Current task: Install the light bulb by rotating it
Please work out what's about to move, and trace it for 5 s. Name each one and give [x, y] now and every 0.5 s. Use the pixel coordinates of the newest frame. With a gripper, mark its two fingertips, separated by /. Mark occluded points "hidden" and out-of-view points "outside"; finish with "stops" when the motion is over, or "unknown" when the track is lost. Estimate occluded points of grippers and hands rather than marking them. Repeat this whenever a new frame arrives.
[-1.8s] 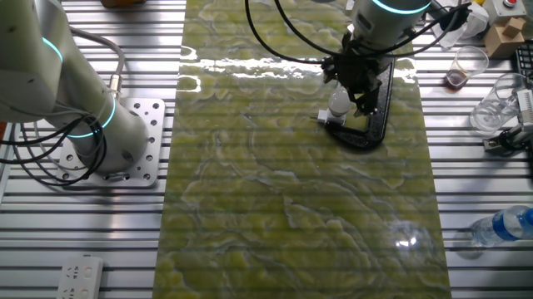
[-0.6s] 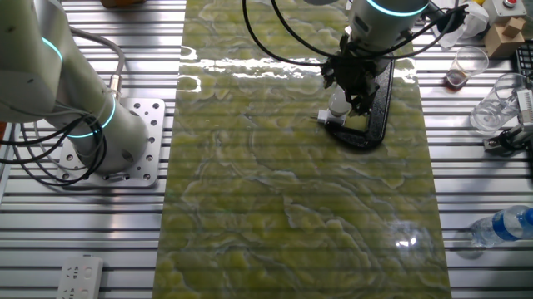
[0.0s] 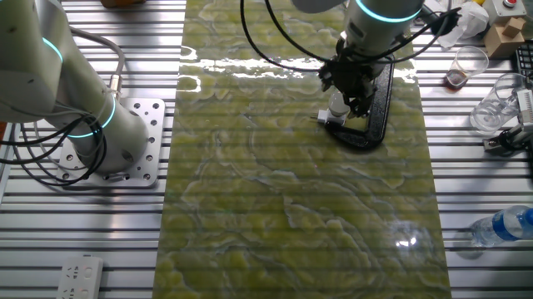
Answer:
gripper: [326, 91]/[350, 115] [328, 90]/[352, 114] [327, 91]/[351, 114] [330, 95]/[347, 113] [331, 97]/[346, 112] [331, 98]/[345, 111] [332, 98]/[346, 112] [332, 98]/[345, 112] [334, 97]/[343, 113] [336, 96]/[341, 114] [338, 96]/[339, 114]

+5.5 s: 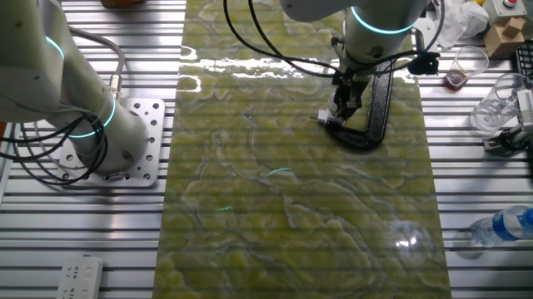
gripper: [338, 96]/[339, 114] [336, 91]/[341, 118] [332, 89]/[346, 118] [327, 92]/[352, 115] [325, 95]/[356, 112] [326, 96]/[357, 112] [326, 97]/[357, 113] [329, 100]/[352, 111] [331, 101]/[349, 111] [332, 100]/[348, 112] [335, 99]/[346, 114]

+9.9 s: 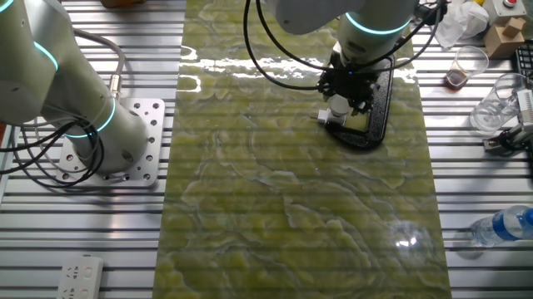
gripper: [329, 100]/[352, 112] [329, 100]/[351, 112] [331, 101]/[349, 111] [332, 100]/[348, 112] [334, 99]/[346, 114] [337, 98]/[343, 115] [339, 98]/[340, 116] [340, 98]/[339, 116] [339, 96]/[341, 118] [337, 95]/[344, 117] [334, 95]/[349, 115]

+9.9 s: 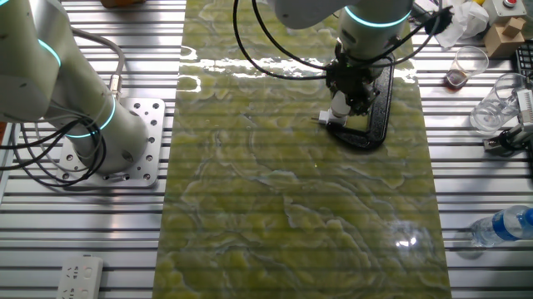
gripper: [336, 99]/[350, 112] [337, 98]/[348, 113] [339, 97]/[347, 114] [339, 97]/[345, 114] [340, 97]/[343, 115] [341, 97]/[342, 115] [342, 97]/[341, 115] [341, 98]/[341, 115] [339, 92]/[344, 119] [332, 89]/[349, 117] [328, 90]/[354, 112]

